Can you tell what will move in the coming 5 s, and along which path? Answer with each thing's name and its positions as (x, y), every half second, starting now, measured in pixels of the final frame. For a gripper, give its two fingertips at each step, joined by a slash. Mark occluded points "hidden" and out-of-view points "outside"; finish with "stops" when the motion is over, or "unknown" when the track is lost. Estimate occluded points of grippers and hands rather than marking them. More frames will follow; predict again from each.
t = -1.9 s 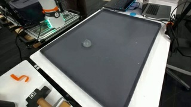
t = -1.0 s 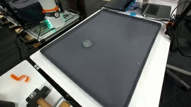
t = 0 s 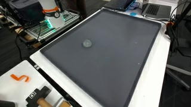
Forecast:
gripper: outside (88, 12)/(98, 10) (93, 21)/(102, 18) (93, 22)/(103, 22) (93, 24)/(102, 24) (92, 25)/(101, 25) (90, 26)/(100, 25) (84, 24)/(97, 20) (76, 28)/(91, 20) (71, 31)/(85, 22) (71, 34)/(83, 25)

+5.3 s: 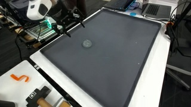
gripper: (71, 36)/(83, 27) (71, 38)/(84, 30) (76, 37)/(88, 28) (77, 35)/(89, 26) (78, 27)/(89, 20) (78, 27)/(90, 20) (80, 30)/(88, 22) (83, 37)/(88, 28) (85, 43)/(89, 34) (85, 45)/(89, 37) (85, 46)/(88, 39)

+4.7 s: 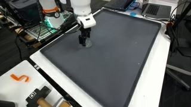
gripper: (85, 46)/(89, 38) (86, 46)/(88, 40) (87, 44)/(87, 43) (87, 44)/(87, 43) (87, 43)/(88, 43) (88, 43)/(88, 43) (87, 45)/(89, 41) (86, 44)/(90, 37) (85, 37)/(90, 29) (84, 27)/(91, 19) (87, 22)/(95, 15)

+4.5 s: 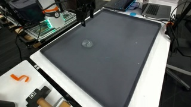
gripper: (84, 26)/(91, 18) (87, 22)/(95, 15) (89, 21)/(97, 17) (90, 26)/(97, 24) (92, 28)/(99, 27) (93, 27)/(99, 27) (93, 27)/(100, 27) (93, 28)/(101, 28) (91, 30)/(100, 30) (85, 34)/(98, 33) (82, 41)/(96, 38)

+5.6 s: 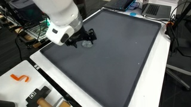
gripper: (77, 47)/(91, 43) (74, 49)/(87, 44) (71, 49)/(83, 43) (70, 47)/(81, 41) (70, 46)/(81, 39) (71, 44)/(81, 36) (73, 39)/(84, 30) (76, 33)/(88, 24) (78, 28)/(90, 20) (78, 28)/(92, 21) (82, 32)/(95, 29)

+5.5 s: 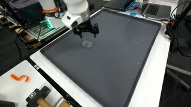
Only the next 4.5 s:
gripper: (82, 37)/(94, 37) (81, 40)/(93, 39) (81, 42)/(93, 42) (83, 44)/(91, 44) (87, 44)/(89, 44) (87, 44)/(88, 44) (88, 44)/(88, 44) (87, 44)/(89, 44) (84, 43)/(92, 43) (81, 42)/(93, 42)

